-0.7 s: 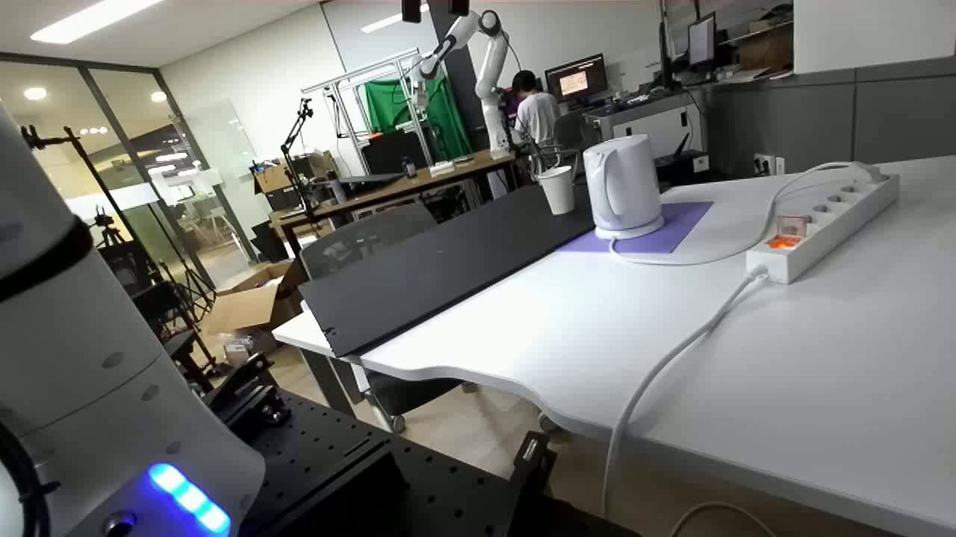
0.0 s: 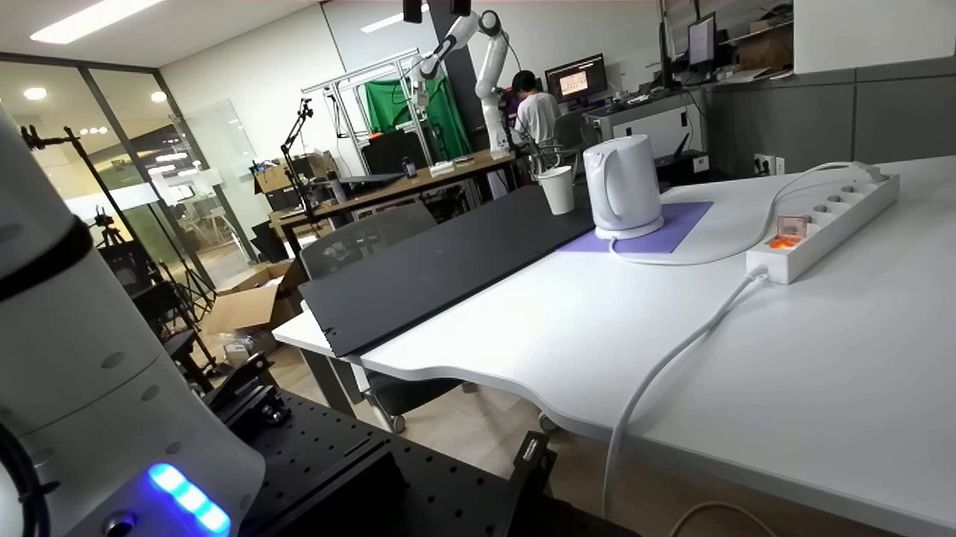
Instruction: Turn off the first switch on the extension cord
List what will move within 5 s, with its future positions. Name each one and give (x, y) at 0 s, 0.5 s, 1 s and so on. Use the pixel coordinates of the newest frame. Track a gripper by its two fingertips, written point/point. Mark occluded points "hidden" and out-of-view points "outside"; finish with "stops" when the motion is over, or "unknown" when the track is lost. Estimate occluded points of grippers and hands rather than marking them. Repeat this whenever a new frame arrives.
gripper: (464, 15)/(418, 22) (571, 62)/(534, 62) (656, 128)/(646, 128) (759, 144)/(758, 144) (781, 145)/(781, 145) (779, 151)/(778, 151) (780, 200)/(779, 200) (779, 217)/(779, 217) (780, 226)/(779, 226) (783, 230)/(783, 230) (788, 235)/(788, 235)

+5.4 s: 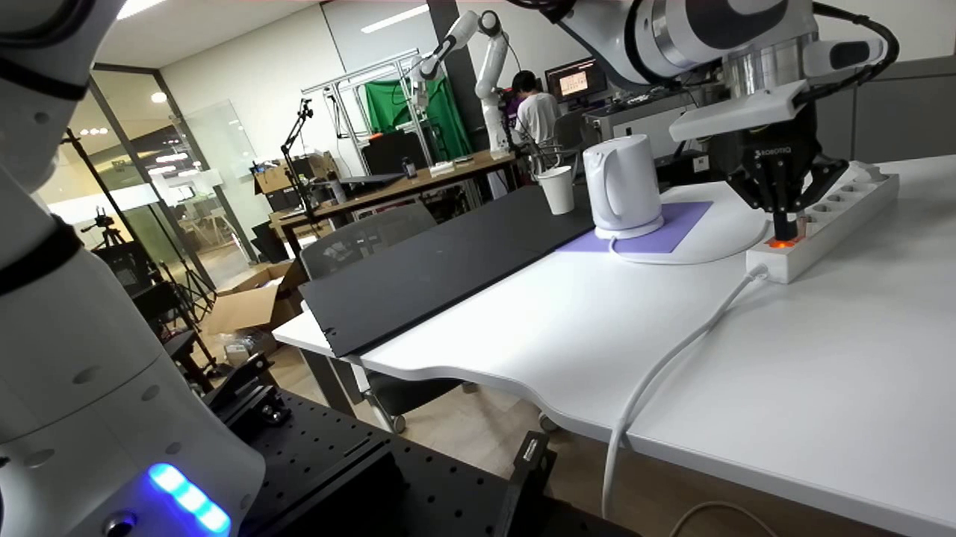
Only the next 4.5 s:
gripper: (788, 238)/(787, 238) (786, 238)/(785, 238) (785, 243)/(784, 243) (786, 242)/(785, 242) (785, 242)/(784, 242) (786, 240)/(785, 240) (774, 237)/(773, 237) (763, 180)/(762, 181) (736, 153)/(735, 154) (708, 124)/(707, 124)

